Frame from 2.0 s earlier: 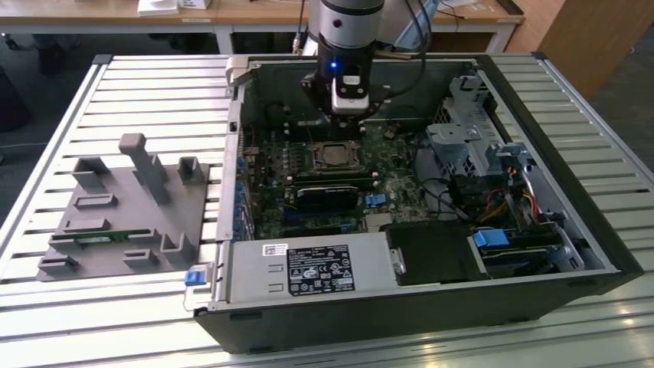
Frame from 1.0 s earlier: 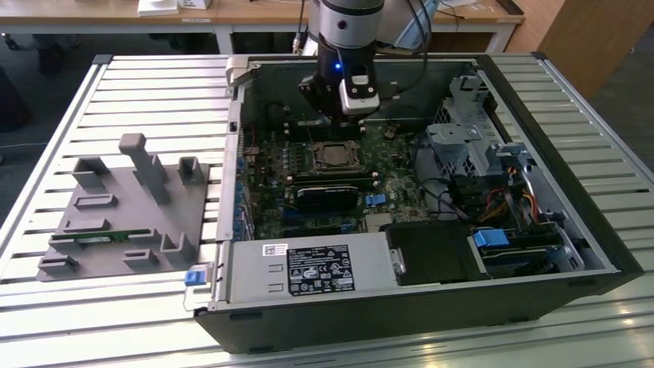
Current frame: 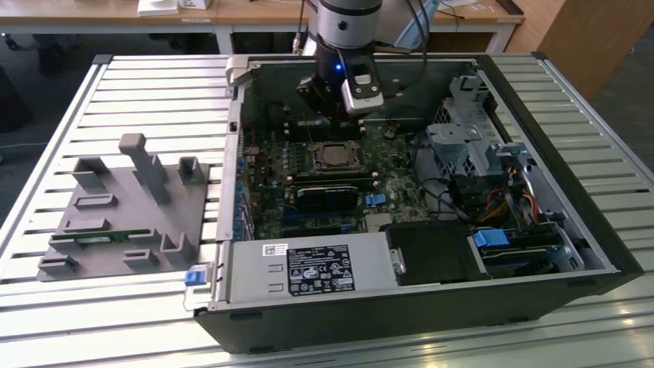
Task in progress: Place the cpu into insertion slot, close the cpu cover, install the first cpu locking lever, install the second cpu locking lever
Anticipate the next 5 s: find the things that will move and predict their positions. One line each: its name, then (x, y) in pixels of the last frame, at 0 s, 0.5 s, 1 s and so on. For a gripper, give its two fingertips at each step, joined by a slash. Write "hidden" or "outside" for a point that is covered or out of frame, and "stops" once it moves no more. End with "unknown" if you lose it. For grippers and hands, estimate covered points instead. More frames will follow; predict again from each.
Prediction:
gripper: (335, 141)/(335, 141) (332, 141)/(332, 141) (331, 141)/(331, 141) (331, 141)/(330, 141) (330, 141)/(330, 141) (329, 142)/(329, 142) (323, 143)/(323, 143) (317, 143)/(316, 143) (310, 143)/(309, 143) (304, 143)/(304, 143) (302, 140)/(302, 140)

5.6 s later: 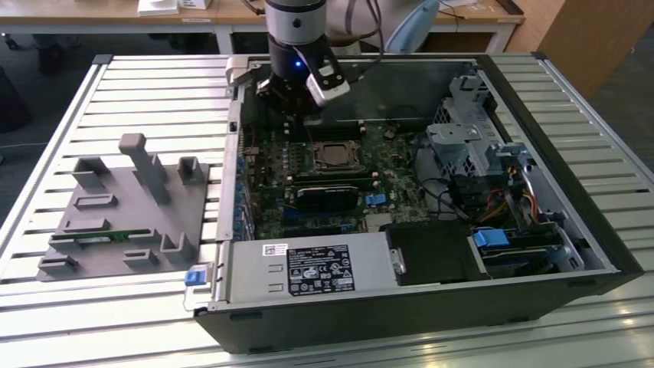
metal cpu locking lever: (310, 131) (310, 131) (310, 130) (311, 130) (314, 129) (321, 131) (330, 135) stops
gripper: (300, 136)/(300, 136) (299, 133)/(299, 133) (300, 131)/(299, 132) (303, 130)/(303, 130) (309, 130)/(309, 130) (315, 130)/(315, 130) (319, 130)/(319, 130) (319, 128)/(319, 128) (323, 129)/(323, 129) (325, 132)/(325, 132) (328, 134)/(327, 134)

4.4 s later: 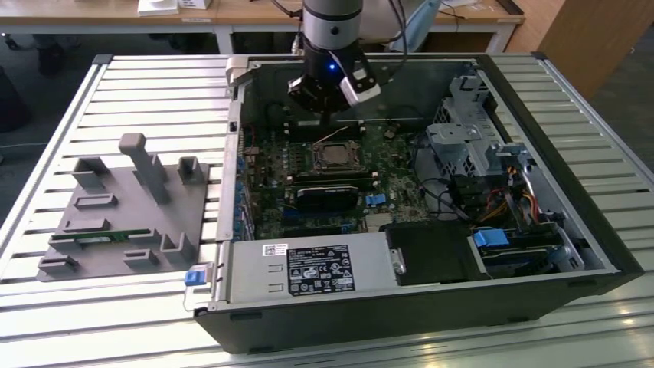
gripper: (325, 131)/(325, 131) (327, 133)/(327, 133) (329, 134)/(329, 134) (331, 135)/(331, 135) (334, 135)/(333, 135) (335, 135)/(335, 135) (336, 135)/(336, 136) (338, 136)/(338, 136) stops

